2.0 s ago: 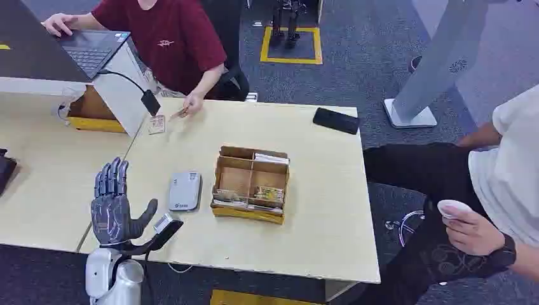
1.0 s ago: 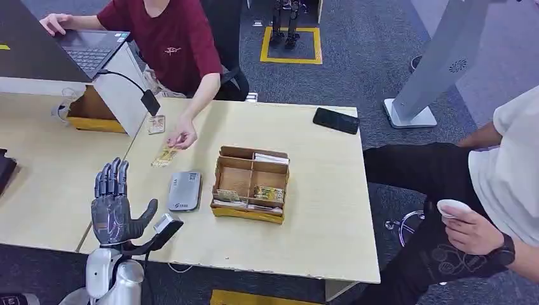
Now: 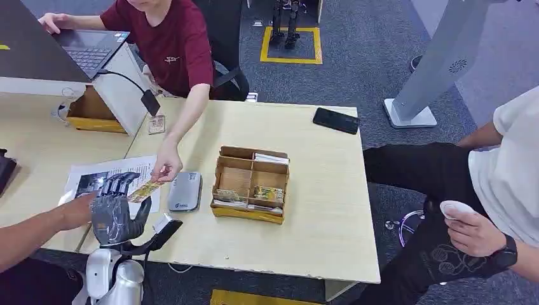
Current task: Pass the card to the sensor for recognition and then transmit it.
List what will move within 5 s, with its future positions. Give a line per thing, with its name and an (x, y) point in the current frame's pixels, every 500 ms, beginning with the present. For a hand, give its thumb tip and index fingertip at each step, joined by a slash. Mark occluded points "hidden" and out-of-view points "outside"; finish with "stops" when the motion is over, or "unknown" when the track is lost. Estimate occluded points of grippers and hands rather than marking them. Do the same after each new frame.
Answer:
yellow printed card: (146, 190) (145, 186) (140, 189) (155, 187) (166, 188) (175, 190) (182, 188) (185, 189) stops
laminated printed sheet: (109, 189) (112, 205) (133, 187) (131, 184) (129, 183) (129, 182) (130, 181) (129, 176) (125, 168) (121, 160) (128, 183)
small white handheld device: (457, 211) (459, 211) (469, 209) (477, 203) (472, 201) (462, 198) (450, 196) (445, 195) stops
five-fingered robot hand: (148, 198)/(138, 174) (141, 191)/(139, 184) (137, 192)/(136, 185) (153, 191)/(148, 183) (164, 192)/(157, 184) (168, 195)/(164, 185) (171, 195)/(168, 183) (174, 196)/(170, 183) (175, 197)/(171, 185) stops
right hand of person in maroon shirt: (154, 178)/(158, 181) (153, 183)/(155, 192) (166, 142)/(168, 148) (157, 143)/(157, 151) (156, 142)/(155, 150) (156, 139)/(156, 147) (160, 134)/(161, 142) (162, 130)/(165, 139) stops
left hand of person in maroon shirt: (62, 19)/(59, 32) (62, 19)/(59, 32) (61, 19)/(58, 33) (61, 20)/(57, 33) (59, 21)/(55, 33) (58, 21)/(54, 33) (56, 22)/(51, 32) stops
left bystander's bare hand: (94, 195)/(109, 197) (94, 208)/(111, 211) (108, 187)/(128, 179) (94, 197)/(114, 199) (84, 209)/(102, 215) (109, 207)/(129, 210) (129, 201)/(150, 203) (124, 190)/(138, 194) (108, 178)/(113, 183) (92, 165)/(88, 172) (109, 202)/(124, 203)
right bystander's hand with wristwatch: (448, 211)/(446, 222) (446, 211)/(447, 222) (465, 200)/(455, 211) (482, 195)/(460, 202) (474, 191)/(454, 199) (462, 187)/(444, 197) (450, 185)/(433, 195) (444, 185)/(428, 195) (443, 185)/(426, 195) stops

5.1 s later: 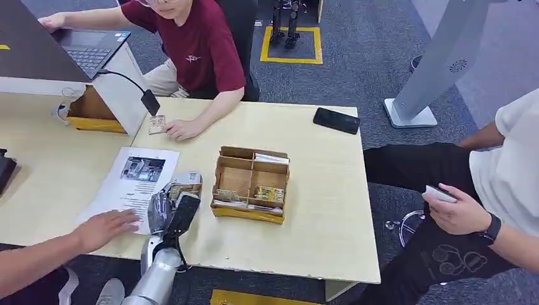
yellow printed card: (184, 192) (177, 187) (169, 185) (167, 186) (169, 186) (173, 186) (175, 187) (177, 190) (179, 192) (175, 187) (161, 170)
small white handheld device: (440, 195) (430, 198) (426, 202) (420, 204) (416, 202) (415, 199) (412, 200) (412, 201) (432, 194) (439, 186) (422, 179)
five-fingered robot hand: (176, 196)/(174, 185) (168, 194)/(163, 182) (161, 192)/(156, 181) (160, 192)/(154, 182) (162, 190)/(157, 181) (166, 191)/(162, 182) (169, 192)/(165, 183) (173, 193)/(168, 186) (173, 195)/(168, 188) (166, 190)/(161, 182) (151, 175)/(145, 165)
right hand of person in maroon shirt: (164, 128)/(168, 136) (166, 127)/(168, 135) (165, 131)/(166, 139) (163, 132)/(164, 140) (163, 133)/(164, 140) (163, 133)/(164, 140) (164, 133)/(165, 141) (164, 134)/(165, 141) (164, 135)/(165, 143) (167, 136)/(167, 143) (174, 134)/(171, 141)
left bystander's bare hand: (115, 211)/(135, 211) (105, 200)/(125, 207) outside outside outside outside outside outside outside outside outside
right bystander's hand with wristwatch: (440, 185)/(424, 195) (429, 188)/(414, 198) (424, 193)/(410, 204) (419, 194)/(404, 205) (415, 192)/(401, 202) (414, 189)/(400, 199) (411, 191)/(397, 200) (412, 192)/(397, 202) (433, 185)/(415, 194) (440, 177)/(421, 185) (422, 169)/(406, 177)

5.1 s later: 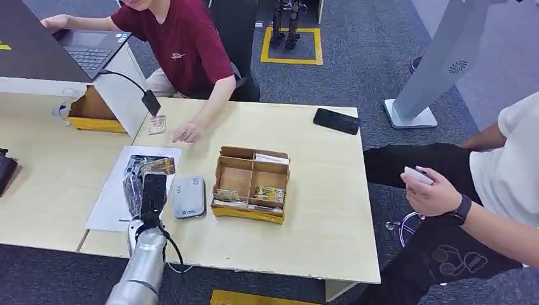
yellow printed card: (158, 167) (152, 152) (168, 134) (178, 124) stops
laminated printed sheet: (135, 187) (135, 187) (135, 187) (135, 187) (132, 188) (121, 193) (107, 201) (86, 188) (84, 172) (103, 185) (101, 188)
small white handheld device: (419, 177) (422, 179) (486, 175) (518, 166) (498, 161) (478, 165) stops
five-fingered robot hand: (148, 172)/(141, 162) (146, 159)/(138, 149) (162, 165)/(133, 145) (196, 184)/(160, 146) (241, 213)/(225, 162) (251, 221)/(254, 177) (244, 216)/(244, 171) (235, 208)/(230, 163) (232, 207)/(228, 163) (232, 209)/(229, 165) (223, 204)/(226, 185)
right hand of person in maroon shirt: (175, 133)/(172, 141) (163, 147)/(162, 154) (174, 129)/(177, 137) (165, 127)/(169, 138) (136, 141)/(137, 157) (122, 146)/(125, 164) (112, 150)/(119, 172) (107, 140)/(116, 164) (112, 125)/(120, 143) (129, 135)/(132, 140) (130, 126)/(131, 135)
right bystander's hand with wristwatch: (418, 168)/(403, 175) (420, 170)/(405, 178) (489, 165)/(469, 169) (520, 157)/(504, 165) (488, 154)/(486, 170) (464, 160)/(465, 176) (465, 160)/(466, 176) (465, 160)/(466, 177) (461, 162)/(463, 178) (461, 165)/(463, 179) (464, 168)/(465, 180)

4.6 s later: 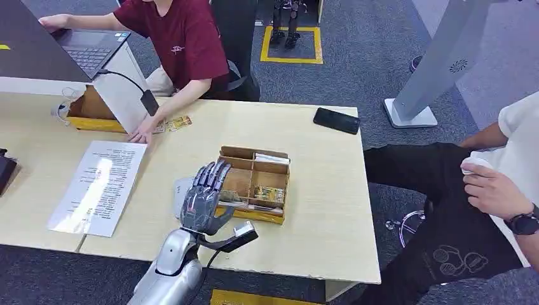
green and yellow printed card: (227, 196) (226, 200) (225, 201) (225, 198) (226, 196) (226, 196) (226, 196) (226, 196) (227, 200) (222, 194) (216, 186)
laminated printed sheet: (99, 187) (102, 188) (82, 185) stops
small white handheld device: (477, 167) (478, 169) (478, 168) (479, 167) (478, 166) (475, 166) (473, 167) (475, 167) (476, 167) (482, 164) (488, 160)
five-fingered robot hand: (232, 209)/(229, 165) (221, 202)/(225, 190) (221, 203)/(226, 192) (225, 210)/(224, 178) (228, 215)/(224, 170) (229, 214)/(226, 169) (231, 215)/(229, 169) (230, 212)/(233, 183) (229, 207)/(231, 194) (222, 198)/(224, 189) (214, 189)/(216, 180)
right hand of person in maroon shirt: (130, 136)/(131, 142) (130, 124)/(131, 133) (109, 141)/(108, 149) (173, 134)/(176, 145) (211, 131)/(217, 143) (211, 131)/(217, 143) (212, 131)/(217, 143) (212, 131)/(217, 143) (212, 131)/(217, 143) (210, 130)/(217, 142) (208, 127)/(217, 141)
left hand of person in maroon shirt: (57, 27)/(47, 29) (57, 27)/(47, 29) (57, 27)/(47, 29) (63, 27)/(48, 30) (68, 27)/(52, 31) (72, 27)/(56, 33) stops
right bystander's hand with wristwatch: (461, 166)/(464, 179) (464, 169)/(466, 180) (462, 164)/(466, 179) (464, 163)/(467, 178) (464, 161)/(466, 177) (460, 162)/(463, 177) (458, 164)/(461, 178) (460, 165)/(463, 178) (461, 166)/(464, 178) (467, 163)/(469, 176) (473, 160)/(475, 172)

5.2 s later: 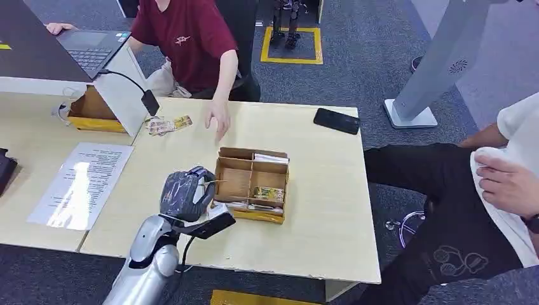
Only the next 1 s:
green and yellow printed card: (213, 182) (181, 154) (171, 154)
small white handheld device: (490, 158) (463, 165) (459, 182)
five-fingered robot hand: (211, 185)/(212, 176) (181, 157)/(181, 147) (172, 157)/(170, 144)
right hand of person in maroon shirt: (207, 126)/(216, 141) (178, 136)/(203, 155) (170, 149)/(182, 158)
right bystander's hand with wristwatch: (476, 158)/(478, 171) (446, 165)/(450, 178) (441, 180)/(447, 196)

